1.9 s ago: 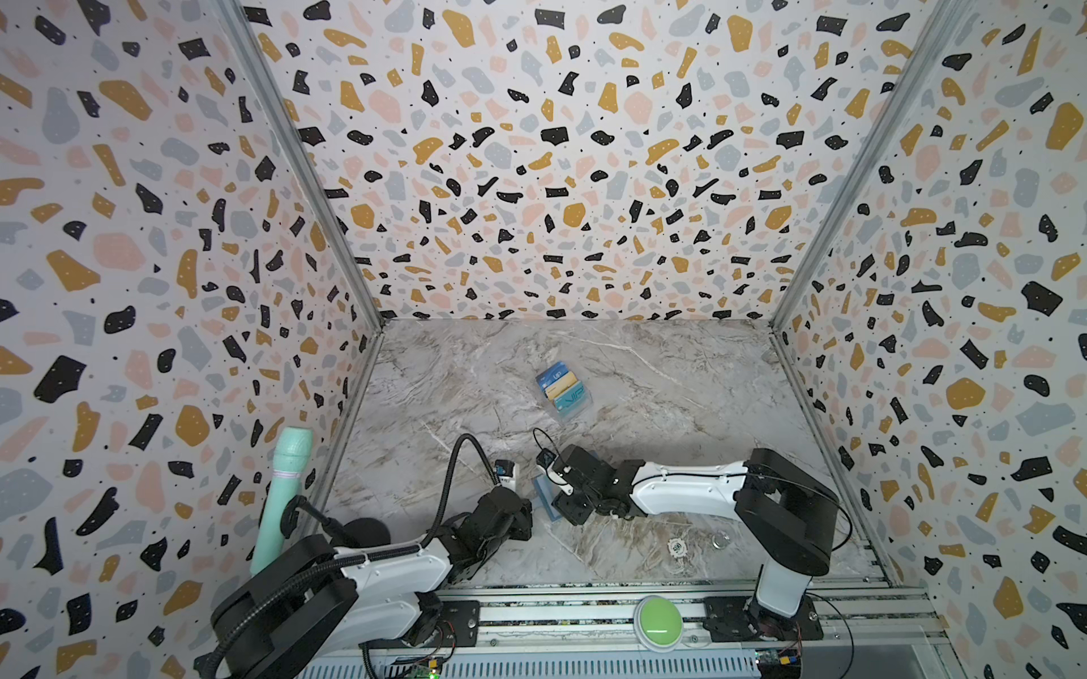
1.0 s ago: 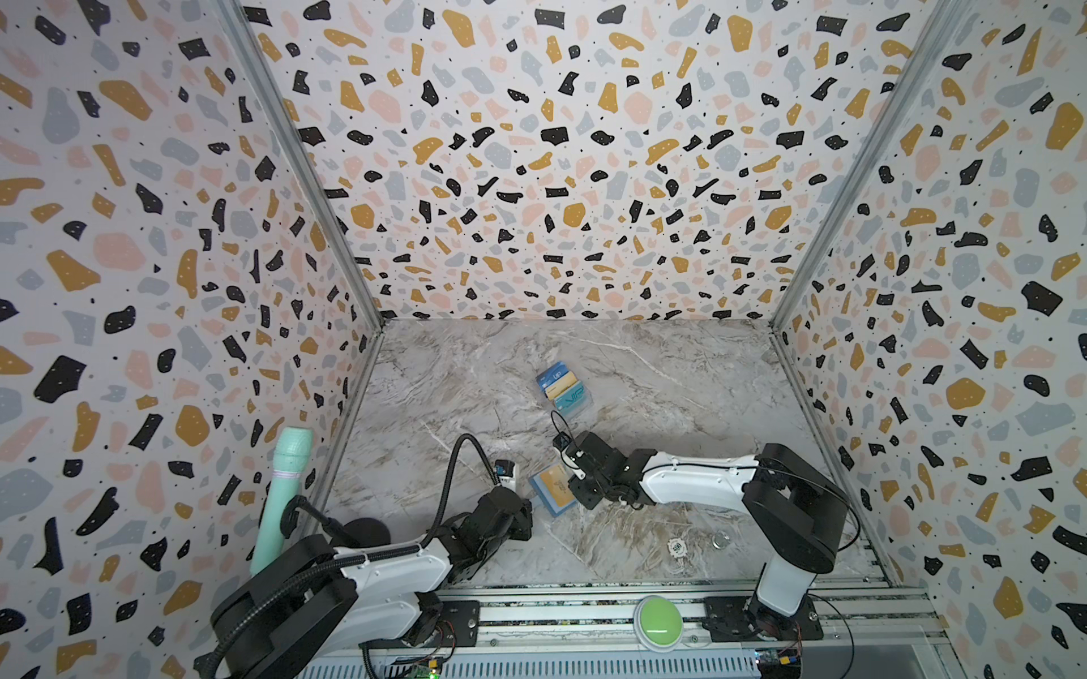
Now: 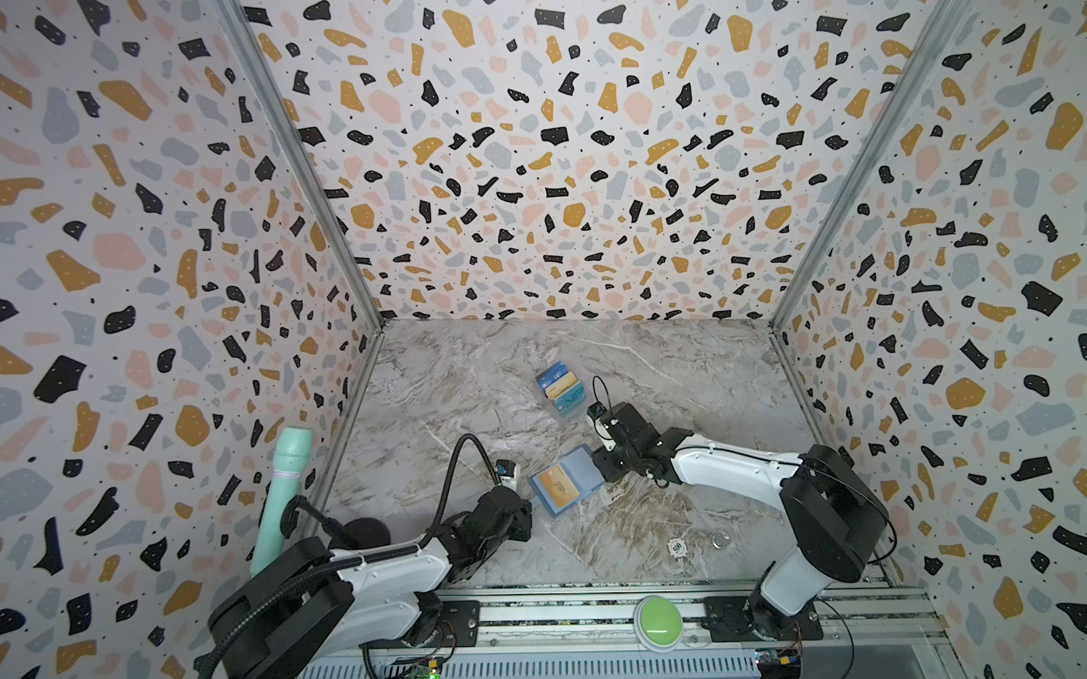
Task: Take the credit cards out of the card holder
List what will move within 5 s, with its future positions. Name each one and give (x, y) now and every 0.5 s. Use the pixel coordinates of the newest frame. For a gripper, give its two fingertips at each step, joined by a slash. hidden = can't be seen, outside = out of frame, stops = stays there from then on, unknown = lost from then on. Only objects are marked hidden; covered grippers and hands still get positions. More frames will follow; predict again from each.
robot's left gripper: (526, 504)/(526, 504) (531, 503)/(531, 503) (533, 501)/(533, 501) (533, 499)/(533, 499) (530, 495)/(530, 495) (544, 491)/(545, 492) stops
robot's right gripper: (595, 459)/(614, 448) (591, 468)/(610, 458) (588, 473)/(602, 465) (592, 488)/(604, 481) (600, 498)/(616, 490) (568, 486)/(583, 480) (560, 484)/(572, 481) stops

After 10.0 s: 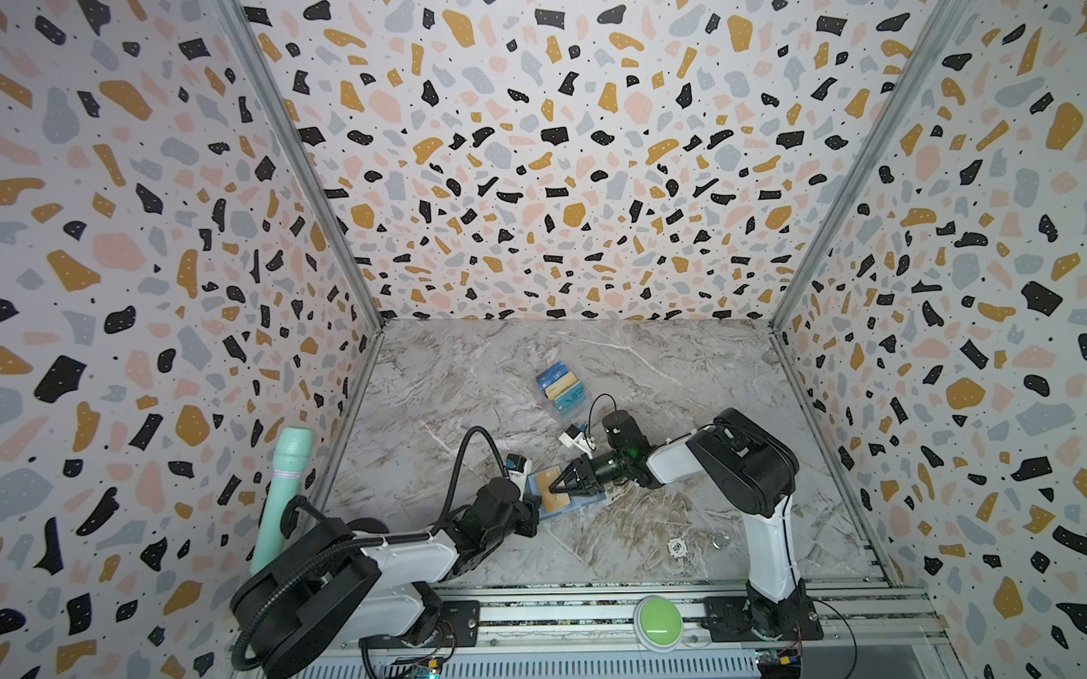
yellow credit card: (552, 489) (552, 489) (552, 489) (553, 489) (554, 489) (556, 487) (561, 483) (565, 480) (572, 475) (586, 464) (600, 465)
robot's left gripper: (538, 500)/(538, 500) (538, 500)/(538, 500) (539, 494)/(539, 494) (546, 490)/(546, 490) (548, 493)/(548, 493) (546, 496)/(546, 496) (545, 496)/(545, 496) (542, 497)/(542, 497) (537, 498)/(537, 498) (539, 479)/(549, 482) (578, 441)/(599, 461)
robot's right gripper: (551, 488)/(554, 491) (552, 487)/(556, 490) (552, 488)/(555, 491) (551, 489)/(555, 492) (551, 489)/(555, 492) (554, 485)/(558, 488) (558, 482)/(561, 485) (566, 480)/(567, 481) (574, 474)/(574, 474) (589, 463)/(589, 463) (603, 467)/(603, 467)

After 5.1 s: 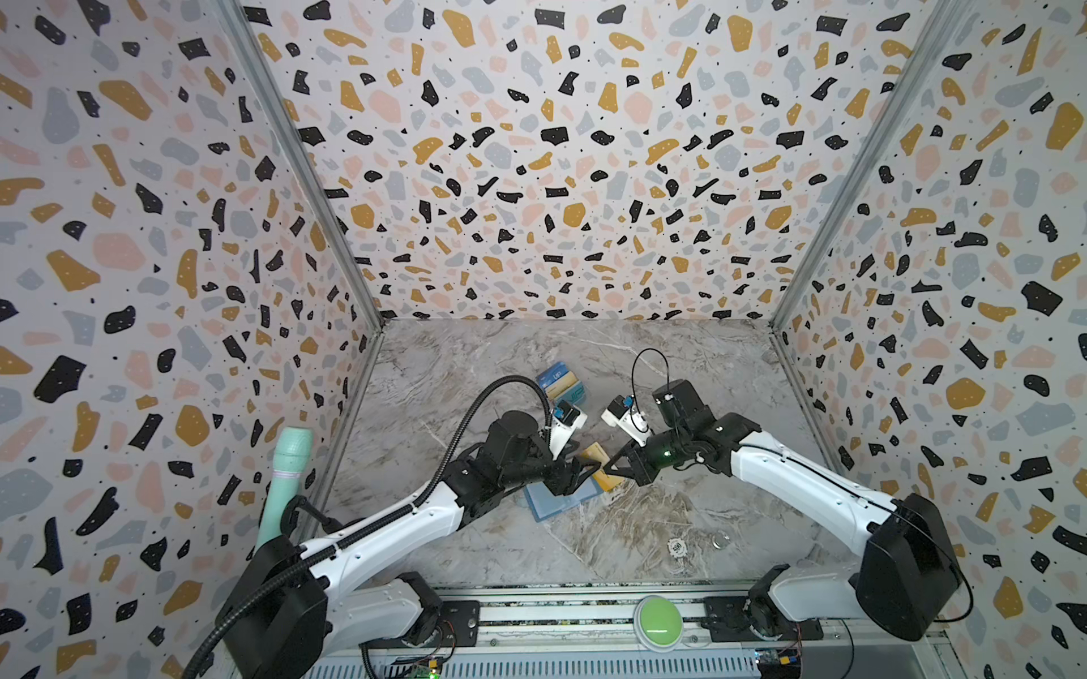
yellow credit card: (601, 467) (605, 477) (605, 487) (605, 489) (610, 445) (605, 428) (603, 424) (603, 426) (611, 433) (607, 460) (602, 475)
robot's left gripper: (580, 445)/(599, 465) (591, 466)/(599, 482) (596, 484)/(598, 491) (601, 491)/(601, 491) (604, 446)/(604, 446) (600, 429)/(600, 429) (600, 426)/(600, 427) (599, 429)/(599, 429) (597, 417)/(605, 428) (603, 456)/(606, 467) (601, 473)/(601, 477)
robot's right gripper: (605, 469)/(605, 469) (609, 479)/(610, 479) (606, 491)/(606, 491) (603, 494)/(612, 473) (620, 475)/(628, 455) (626, 449)/(626, 439) (626, 443)/(625, 437) (621, 435)/(621, 435) (630, 441)/(630, 441) (627, 467)/(627, 467) (621, 472)/(621, 472)

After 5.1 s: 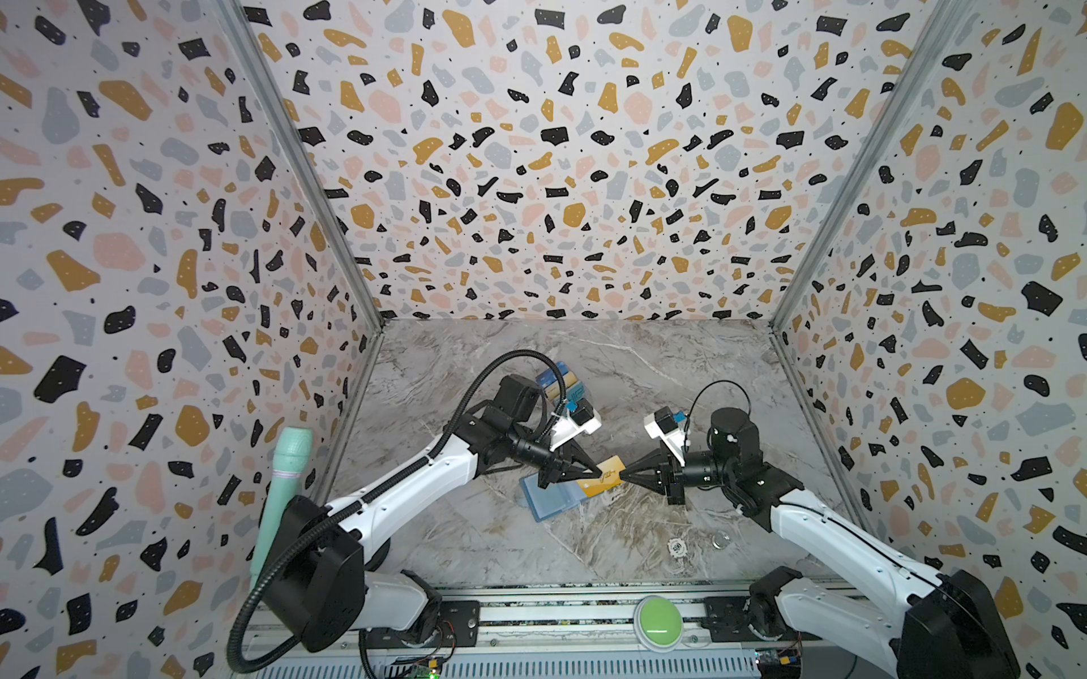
yellow credit card: (601, 477) (590, 447) (572, 398) (561, 383) stops
robot's left gripper: (601, 475)/(601, 476) (592, 455)/(592, 455) (568, 392)/(568, 392) (561, 376)/(561, 376) (558, 374)/(558, 374) (561, 380)/(562, 380) (561, 383)/(561, 383) (561, 381)/(566, 385) (554, 362)/(562, 368) (529, 397)/(540, 402) (541, 472)/(545, 474)
robot's right gripper: (621, 473)/(621, 473) (623, 466)/(632, 448) (642, 445)/(662, 434) (645, 443)/(666, 431) (644, 444)/(666, 431) (641, 446)/(662, 432) (640, 447)/(661, 433) (640, 446)/(661, 432) (640, 447)/(661, 433) (631, 455)/(651, 442) (606, 464)/(627, 452)

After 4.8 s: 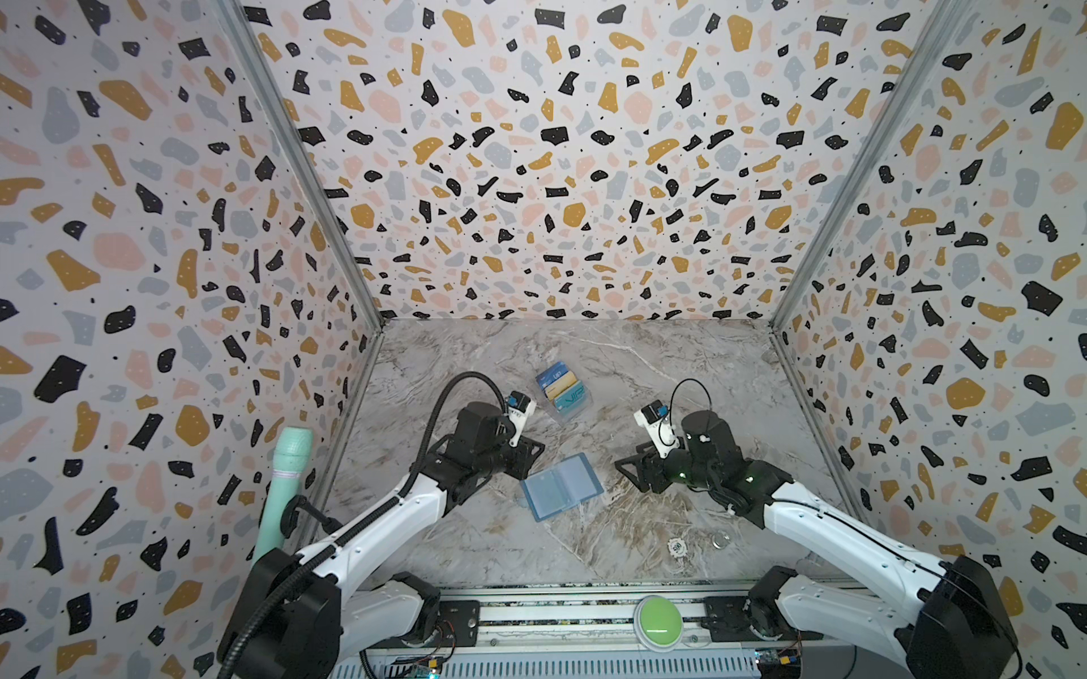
robot's left gripper: (535, 443)/(543, 447) (530, 492)/(531, 492) (522, 498)/(522, 498) (518, 504)/(518, 504) (519, 502)/(519, 502) (520, 501)/(520, 501) (520, 500)/(520, 500) (520, 500)/(520, 500) (519, 500)/(519, 500) (524, 491)/(524, 491) (540, 493)/(540, 493)
robot's right gripper: (616, 463)/(636, 450) (591, 469)/(613, 455) (558, 480)/(580, 463) (545, 495)/(567, 476) (536, 500)/(558, 479) (540, 497)/(560, 478) (548, 489)/(565, 473) (571, 477)/(590, 462) (589, 465)/(609, 452) (573, 466)/(589, 455) (556, 486)/(567, 480)

